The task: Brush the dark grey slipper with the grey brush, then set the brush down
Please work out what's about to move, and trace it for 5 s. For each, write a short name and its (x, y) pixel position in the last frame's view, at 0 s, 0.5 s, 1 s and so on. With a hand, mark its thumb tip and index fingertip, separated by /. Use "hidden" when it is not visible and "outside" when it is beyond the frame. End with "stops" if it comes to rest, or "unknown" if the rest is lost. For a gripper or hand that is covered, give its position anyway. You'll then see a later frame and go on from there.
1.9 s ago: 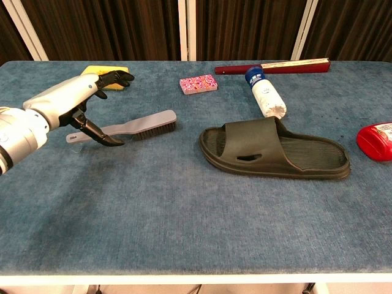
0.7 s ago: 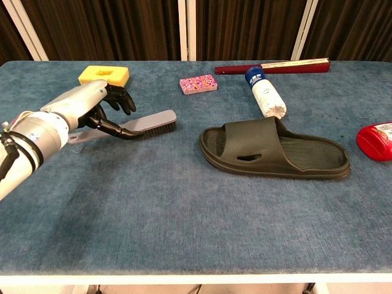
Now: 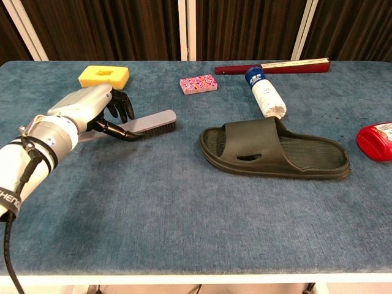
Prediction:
grey brush: (126, 127) (126, 127) (127, 129) (126, 121) (125, 113) (124, 105) (136, 98) (153, 90) (194, 107) (207, 114) (205, 123)
left robot hand: (143, 136)/(133, 118) (143, 130)/(134, 118) (145, 129)/(133, 120) (141, 128)/(135, 113) (139, 123)/(136, 106) (140, 114)/(136, 96) (152, 106)/(148, 89) (167, 95)/(163, 79) (204, 113)/(201, 95) (217, 121)/(214, 104) (215, 130)/(212, 114)
right robot hand: outside outside outside outside outside outside outside (367, 147)/(330, 104) (353, 168)/(314, 134) (348, 176)/(309, 151) (349, 176)/(310, 152)

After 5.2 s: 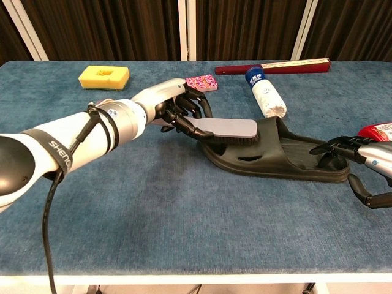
grey brush: (203, 127) (203, 154) (203, 131) (203, 133) (192, 134) (135, 123) (113, 129) (109, 131) (106, 134) (106, 131) (109, 126)
left robot hand: (213, 135)/(211, 118) (212, 160)/(212, 143) (213, 137)/(212, 121) (213, 140)/(212, 124) (200, 140)/(201, 124) (145, 130)/(146, 114) (121, 136)/(122, 120) (117, 139)/(119, 121) (115, 143)/(118, 125) (111, 139)/(119, 122) (108, 132)/(123, 118)
right robot hand: (350, 175)/(310, 152) (351, 175)/(312, 151) (352, 174)/(313, 150) (353, 173)/(315, 150) (357, 165)/(320, 137) (365, 138)/(332, 92) outside outside outside outside outside

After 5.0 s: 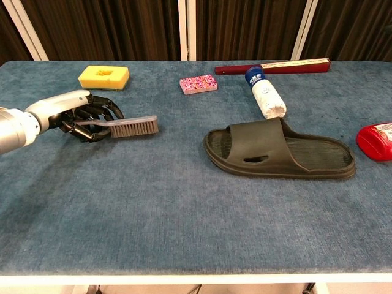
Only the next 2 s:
left robot hand: (108, 132)/(123, 118) (108, 135)/(124, 116) (110, 133)/(126, 103) (109, 132)/(124, 88) outside

